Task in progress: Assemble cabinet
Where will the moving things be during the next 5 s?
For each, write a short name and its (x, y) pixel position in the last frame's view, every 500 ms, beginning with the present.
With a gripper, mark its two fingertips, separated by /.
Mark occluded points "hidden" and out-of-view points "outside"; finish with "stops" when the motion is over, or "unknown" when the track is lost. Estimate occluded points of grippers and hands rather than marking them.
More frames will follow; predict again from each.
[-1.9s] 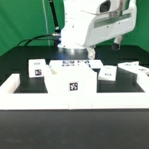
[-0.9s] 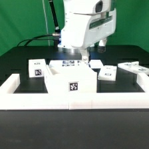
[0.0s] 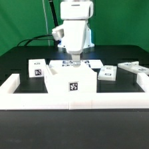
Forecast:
white cabinet body: (71, 80) (71, 80) (71, 80) (71, 80) (71, 80) (71, 80) (71, 80) (69, 79) (69, 79) (80, 81) (86, 81)
gripper: (78, 65)/(81, 58) (77, 65)/(75, 58) (75, 66)/(68, 59) (74, 66)/(66, 59) (73, 70)/(65, 62) (75, 76)/(68, 67) (71, 76)/(67, 69) (69, 73)/(69, 72) (69, 72)/(69, 72) (81, 75)/(81, 75) (100, 76)/(99, 76)

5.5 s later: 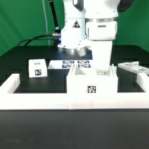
white cabinet body: (92, 82) (111, 83) (124, 84) stops
gripper: (101, 76)/(101, 76) (116, 77)/(116, 76) (126, 78)/(126, 78) (127, 79)/(126, 77) (128, 80)/(122, 71) (131, 61)/(123, 56) (129, 58)/(122, 53) (134, 59)/(121, 54) (137, 59)/(124, 55) (140, 61)/(123, 57) (140, 62)/(123, 57)

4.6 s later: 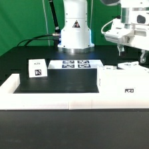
white cabinet door: (135, 68) (135, 68) (134, 68) (134, 67) (133, 67) (128, 63) (122, 59) (120, 59) (119, 59) (120, 61) (121, 62)
gripper: (141, 62)/(124, 57) (140, 64)/(124, 58) (142, 68)/(126, 62) (137, 67)/(132, 65) (134, 66)/(133, 66) (128, 61)/(127, 60) (121, 57)/(120, 56) (120, 56)/(119, 56) (117, 56)/(116, 56) (119, 58)/(119, 57) (120, 60)/(120, 59)

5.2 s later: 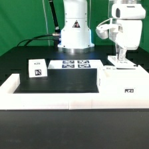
white cabinet door: (122, 62) (123, 63) (125, 65) (126, 65) (127, 66) (129, 69) (130, 70) (132, 72) (134, 74) stops
gripper: (121, 59)/(120, 59) (121, 60)/(120, 60) (124, 62)/(124, 61) (125, 62)/(124, 62) (127, 63)/(126, 62) (128, 66)/(127, 65) (129, 66)/(129, 65) (132, 69)/(131, 69) (134, 72)/(133, 71) (134, 73)/(132, 70) (134, 72)/(127, 63)

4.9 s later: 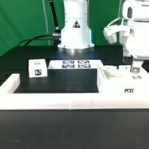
white cabinet door: (108, 73) (108, 73) (108, 73) (108, 73) (108, 73) (108, 73) (108, 73) (108, 71) (107, 67) (106, 62) (106, 60)
gripper: (135, 74)/(128, 66) (125, 56)/(119, 50) (117, 56)/(114, 51) (116, 57)/(113, 52) (113, 61)/(111, 56) (112, 69)/(111, 62) (111, 73)/(110, 67) (110, 71)/(110, 69) (110, 71)/(110, 70) (109, 61)/(109, 60) (108, 58)/(107, 57)

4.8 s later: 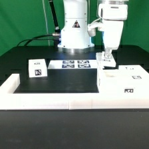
white cabinet door: (106, 60) (106, 61) (108, 62) (108, 62) (108, 63) (109, 64) (109, 65) (111, 68) (113, 70) (114, 72) (115, 74)
gripper: (108, 57)/(108, 57) (108, 58)/(108, 58) (109, 60)/(109, 59) (110, 60)/(109, 59) (109, 60)/(109, 60) (110, 62)/(110, 61) (110, 62)/(110, 62) (112, 65)/(111, 64) (115, 70)/(115, 69) (116, 72)/(116, 71) (116, 72)/(115, 72)

